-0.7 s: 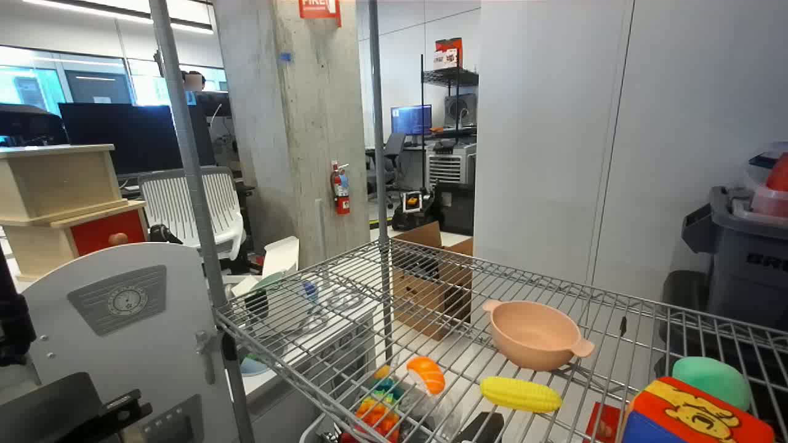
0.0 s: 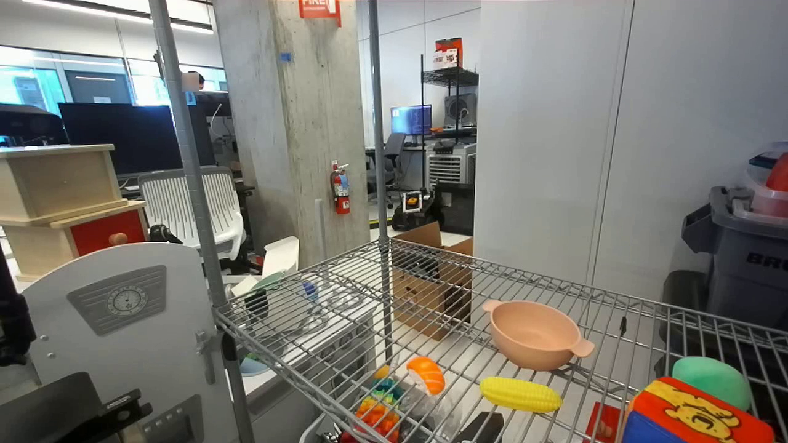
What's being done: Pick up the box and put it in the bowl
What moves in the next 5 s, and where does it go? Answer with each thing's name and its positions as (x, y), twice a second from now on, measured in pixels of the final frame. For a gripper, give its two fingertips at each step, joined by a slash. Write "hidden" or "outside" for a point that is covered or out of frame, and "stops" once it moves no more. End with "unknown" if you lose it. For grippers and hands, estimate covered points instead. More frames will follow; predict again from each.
colorful fabric box: (689, 437) (689, 437) (689, 437) (689, 437) (689, 437) (691, 438) (697, 440) (701, 442) (705, 442) (708, 442) (696, 410)
gripper: outside (74, 23)/(161, 65) (564, 337)/(500, 186) outside/(744, 86) (718, 357)/(689, 285) (655, 429)/(641, 363) outside/(651, 394) outside/(702, 407) outside/(688, 413) outside/(702, 414) (712, 438)/(708, 426)

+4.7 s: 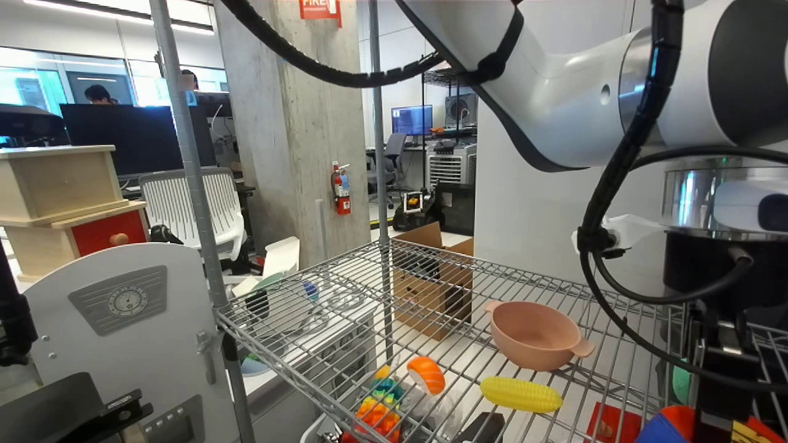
colorful fabric box: (709, 442) (689, 394) (670, 346) (639, 297) (566, 246) (529, 249) (529, 273) (529, 272) (530, 285) (532, 297) (532, 307)
gripper: outside/(705, 419) (708, 428)/(708, 426) (664, 369)/(663, 368) (625, 235)/(624, 234) (525, 164)/(524, 163) (529, 217)/(529, 217) (525, 246)/(524, 245) (521, 243)/(521, 243) (517, 262)/(517, 262) (527, 263)/(526, 263) (534, 269)/(526, 260)

